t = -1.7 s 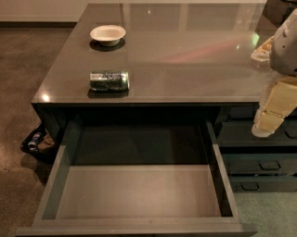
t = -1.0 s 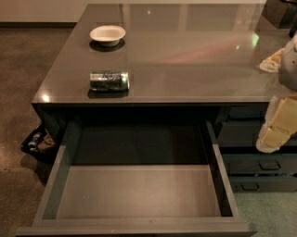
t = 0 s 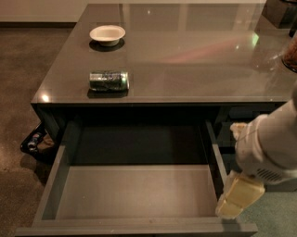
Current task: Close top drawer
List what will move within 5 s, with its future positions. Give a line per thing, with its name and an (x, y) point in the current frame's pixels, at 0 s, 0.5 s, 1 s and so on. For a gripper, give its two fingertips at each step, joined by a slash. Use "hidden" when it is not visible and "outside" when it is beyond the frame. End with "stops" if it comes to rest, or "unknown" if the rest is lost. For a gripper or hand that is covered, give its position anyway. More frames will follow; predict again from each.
robot gripper: (232, 127)/(223, 215) (223, 147)/(215, 226) (215, 166)/(207, 235) (211, 181)/(204, 235) (207, 197)/(201, 235) (205, 197)/(199, 235) (204, 196)/(197, 235) (200, 196)/(192, 235) (193, 191)/(182, 235) (190, 187)/(176, 235) (188, 188)/(174, 235)

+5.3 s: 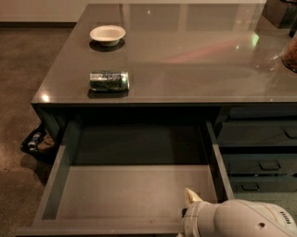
dark grey drawer: (138, 179) (138, 178) (138, 175) (138, 175) (138, 172) (138, 170) (138, 169) (139, 161) (139, 157) (139, 154) (139, 152)
robot gripper: (186, 189)/(172, 235) (187, 182)/(169, 235) (189, 179)/(169, 235) (189, 174)/(168, 235) (194, 162)/(170, 229) (196, 158)/(171, 225) (198, 152)/(173, 221) (205, 145)/(178, 208) (201, 139)/(176, 201) (192, 134)/(171, 197) (184, 129)/(165, 193)

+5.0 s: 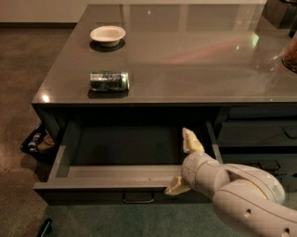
dark grey drawer: (139, 152) (139, 148) (140, 144) (140, 140) (140, 135) (140, 135) (140, 135) (140, 134) stops
robot gripper: (184, 129)/(165, 193) (179, 124)/(161, 186) (174, 119)/(157, 180) (170, 115)/(154, 174) (169, 112)/(154, 168) (168, 114)/(153, 170) (168, 116)/(152, 171) (171, 112)/(155, 166) (176, 107)/(156, 161) (176, 110)/(155, 162) (174, 111)/(154, 164)

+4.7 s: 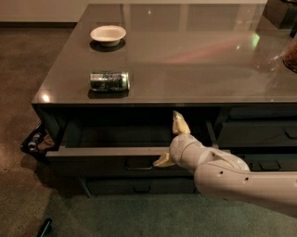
dark grey drawer: (140, 132) (140, 132) (140, 131) (140, 130) (141, 130) (141, 128) (141, 125) (141, 123) (141, 123) (141, 121) (141, 120)
robot gripper: (174, 112)/(154, 164) (174, 111)/(154, 164) (174, 111)/(154, 163) (174, 110)/(154, 162) (175, 110)/(154, 160) (175, 108)/(154, 157) (174, 105)/(153, 154) (173, 103)/(153, 151) (172, 101)/(153, 150) (171, 101)/(153, 149) (169, 99)/(153, 147)

